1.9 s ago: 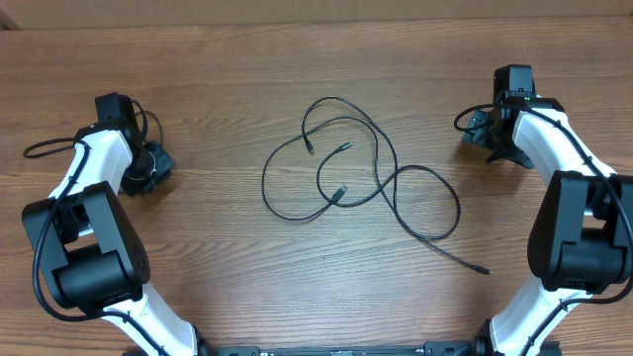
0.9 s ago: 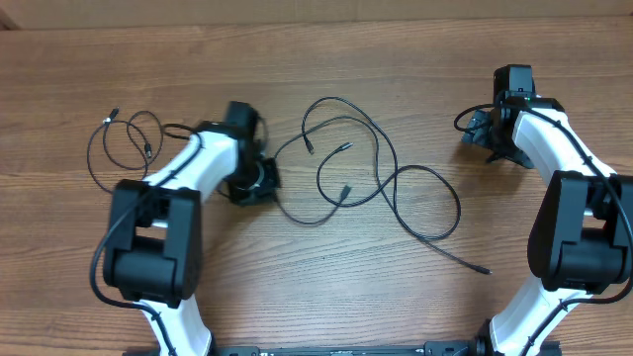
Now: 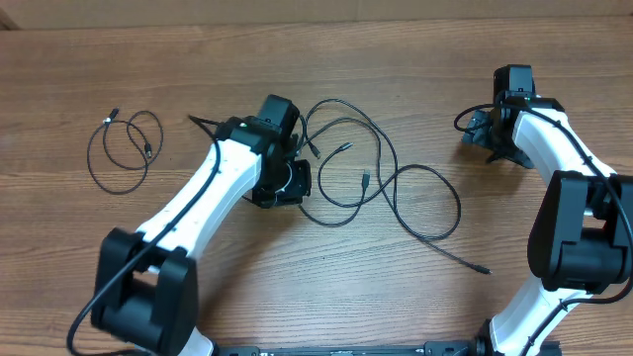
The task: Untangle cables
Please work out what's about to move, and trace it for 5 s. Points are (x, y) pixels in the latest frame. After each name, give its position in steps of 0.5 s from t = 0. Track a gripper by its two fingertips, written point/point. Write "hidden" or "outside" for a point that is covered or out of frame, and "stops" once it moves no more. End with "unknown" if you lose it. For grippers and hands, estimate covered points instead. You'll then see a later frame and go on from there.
black cable with slim plugs: (382, 173) (382, 173) (382, 173) (382, 173) (382, 173) (382, 173) (382, 173) (377, 172) (362, 168) stops
robot's left gripper: (301, 200)/(301, 200) (282, 212)/(326, 202) (287, 199)/(332, 190) (287, 200)/(332, 189) (276, 186)/(321, 174) (257, 184)/(299, 171) (255, 174)/(256, 174) (224, 175)/(226, 175) stops
robot's right gripper: (476, 139)/(519, 156) (476, 139)/(519, 156) (476, 139)/(519, 156) (476, 139)/(519, 156) (476, 139)/(519, 156) (440, 149)/(476, 171) (403, 175)/(403, 175) (367, 197)/(369, 198) (325, 197)/(326, 198) (365, 159)/(369, 161) (439, 183)/(443, 186)

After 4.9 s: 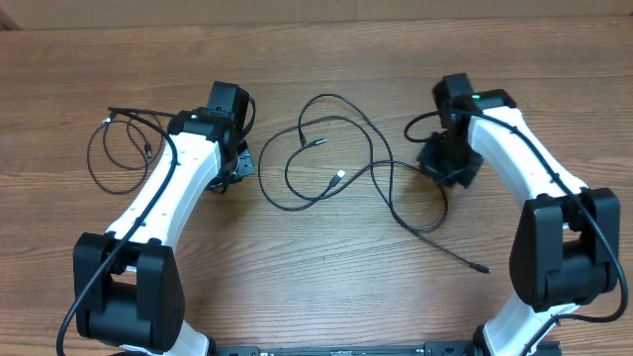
black cable with large USB plug: (349, 183) (349, 183) (343, 184) (331, 186) (319, 190) (315, 192) stops
black cable with slim plugs: (364, 168) (363, 168) (356, 170) (344, 176) (333, 184) (330, 188) (330, 189) (330, 189) (320, 193) stops
robot's left gripper: (224, 176)/(227, 175) (224, 176)/(227, 176) (224, 176)/(227, 176) (224, 176)/(227, 176) (224, 176)/(227, 176) (224, 176)/(227, 175) (223, 177)/(228, 175) (222, 177)/(229, 175) (222, 177)/(230, 175) (221, 179)/(235, 174) (255, 178)/(262, 175)
robot's right gripper: (432, 179)/(437, 182) (421, 205)/(426, 208) (385, 224)/(391, 227) (357, 224)/(363, 227) (310, 240)/(318, 241) (299, 224)/(317, 227) (366, 180)/(396, 190) (335, 187)/(369, 202) (299, 199)/(340, 209) (352, 179)/(394, 192) (429, 162)/(471, 182)

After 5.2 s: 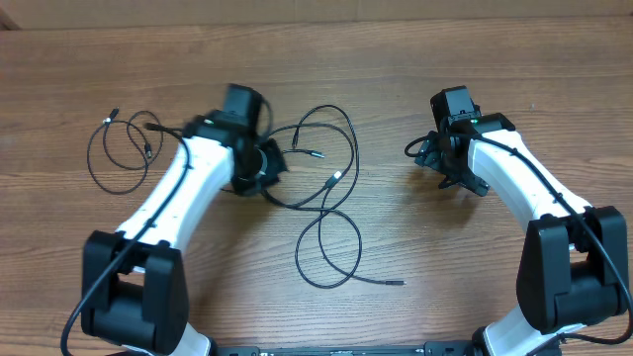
robot's left gripper: (277, 180)/(277, 180) (338, 205)/(344, 202) (322, 206)/(352, 195) (334, 200)/(354, 193) (345, 209)/(356, 205) (347, 204)/(348, 204) (351, 205)/(351, 205) (345, 209)/(346, 209) (338, 215)/(346, 209) (345, 214)/(359, 203) (362, 209)/(362, 209)

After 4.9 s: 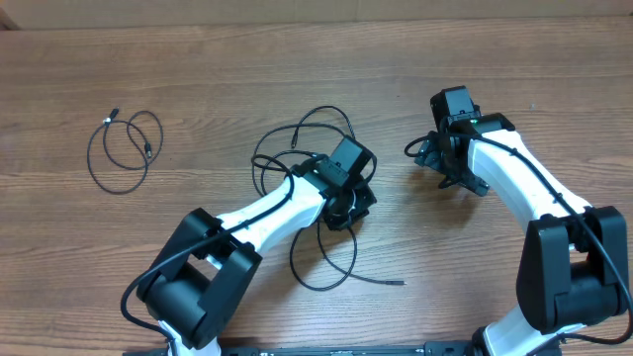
robot's left gripper: (363, 210)/(364, 210) (353, 207)/(353, 207) (336, 207)/(336, 207) (332, 210)/(340, 203) (337, 241)/(374, 214) (350, 227)/(356, 222) (342, 217)/(343, 217) (338, 218)/(338, 218) (338, 218)/(338, 218) (326, 220)/(326, 220) (323, 218)/(324, 218)

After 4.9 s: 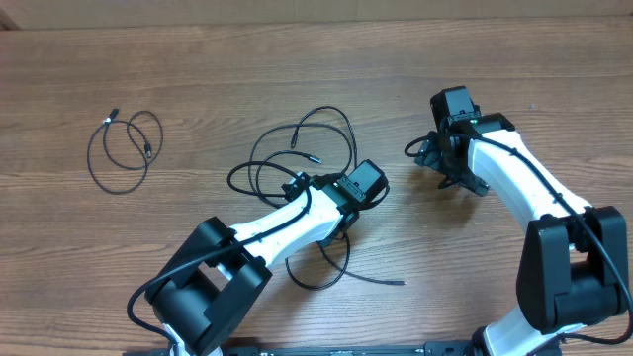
robot's left gripper: (324, 218)/(324, 218) (318, 223)/(327, 213) (322, 225)/(330, 215) (324, 224)/(332, 214) (324, 224)/(332, 214) (332, 216)/(335, 212) (334, 214)/(334, 214) (324, 220)/(325, 220) (312, 225)/(322, 214) (303, 231)/(310, 224) (298, 287)/(321, 265)

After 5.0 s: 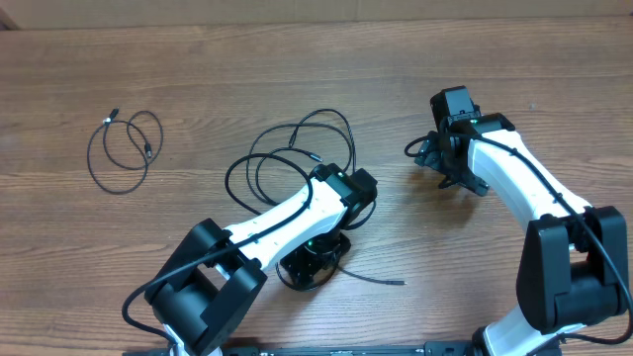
black cable with slim plugs: (306, 198) (306, 198) (306, 198) (306, 198) (306, 198) (306, 198) (303, 200) (298, 201) stops
robot's left gripper: (298, 287)/(321, 265) (268, 247)/(281, 243) (288, 217)/(304, 220) (307, 208)/(328, 212) (310, 210)/(335, 215) (307, 216)/(337, 223) (303, 223)/(331, 235) (303, 225)/(318, 231) (292, 225)/(310, 232) (297, 225)/(311, 230) (305, 228)/(305, 228)

